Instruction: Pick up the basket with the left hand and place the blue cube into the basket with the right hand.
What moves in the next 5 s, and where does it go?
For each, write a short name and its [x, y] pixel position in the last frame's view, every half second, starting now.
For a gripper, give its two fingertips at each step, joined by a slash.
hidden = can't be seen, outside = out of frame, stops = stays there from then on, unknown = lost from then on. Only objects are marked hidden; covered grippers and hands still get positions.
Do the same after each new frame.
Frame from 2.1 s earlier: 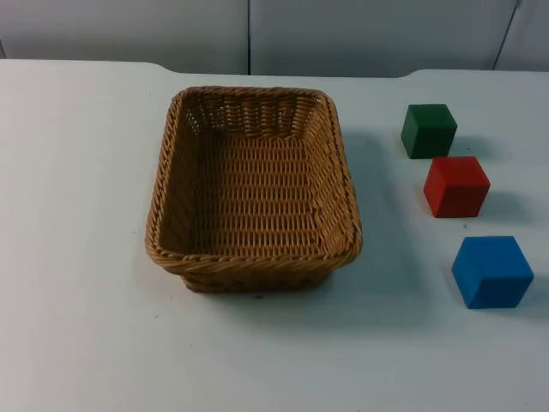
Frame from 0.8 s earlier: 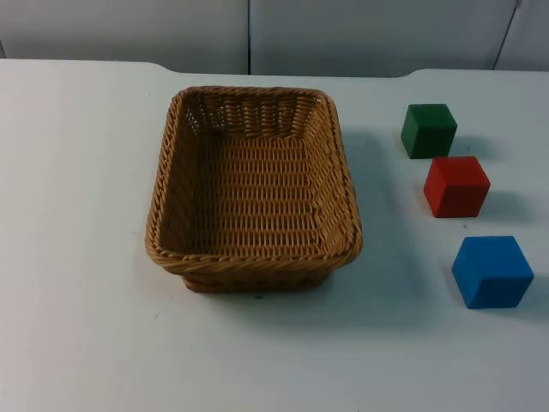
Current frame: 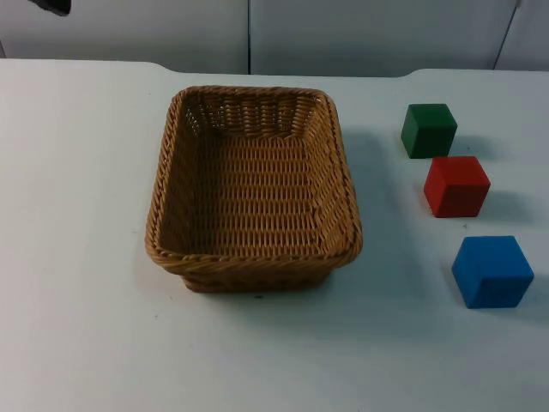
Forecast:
brown wicker basket: [254, 189] [254, 189] [254, 189] [254, 189] [254, 189] [256, 189] [262, 191] [235, 154] [202, 137] [137, 197] [133, 205]
left gripper: [67, 12]/[0, 41] [136, 88]/[60, 116] [208, 119]/[136, 141] [217, 140]/[148, 159] [227, 160]/[159, 178] [225, 174]/[173, 186] [203, 179]/[190, 180] [174, 144]/[160, 146] [135, 127]/[120, 130] [60, 179]/[43, 183] [54, 185]/[36, 190]

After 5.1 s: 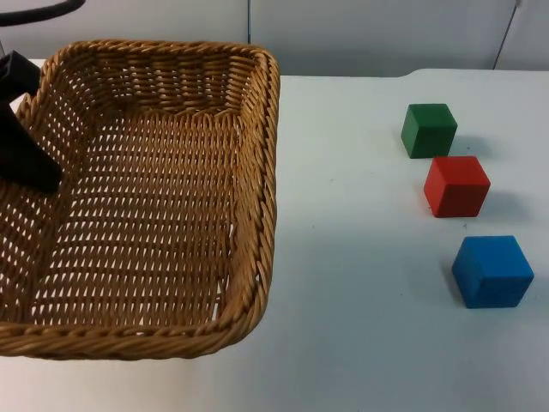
blue cube: [492, 272] [492, 272] [492, 272] [492, 272] [492, 272] [491, 273] [484, 275] [484, 173] [370, 35] [210, 103] [159, 176]
right gripper: outside outside outside outside outside [423, 253]/[521, 257] [447, 261]/[508, 258] [452, 156]/[513, 152] outside [142, 123]/[204, 98] [131, 178]/[179, 147]

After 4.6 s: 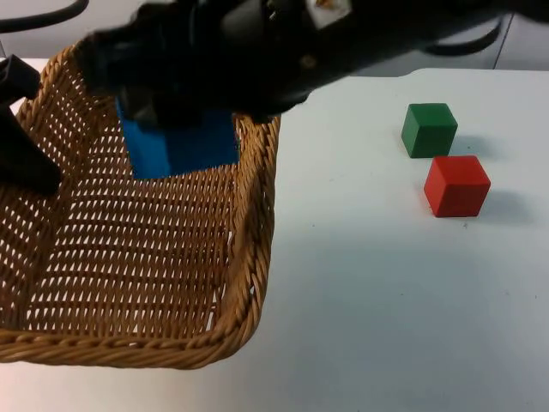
brown wicker basket: [133, 207] [134, 209] [133, 208] [132, 200] [131, 193] [134, 204] [146, 229] [149, 223] [151, 229] [154, 234] [154, 234]
blue cube: [178, 127] [154, 189] [152, 197] [157, 211] [162, 222] [168, 232] [180, 253] [182, 246] [184, 250] stops
left gripper: [56, 186]/[38, 191] [56, 186]/[38, 191] [56, 186]/[38, 191] [55, 181]/[37, 186] [56, 177]/[38, 182] [65, 191]/[48, 196] [86, 219]/[71, 223] [92, 214]/[76, 219] [99, 217]/[76, 225] [116, 198]/[59, 220] [88, 116]/[34, 139]
right gripper: [142, 123]/[204, 98] [129, 192]/[172, 160] [108, 203]/[178, 151] outside outside outside outside outside outside outside outside

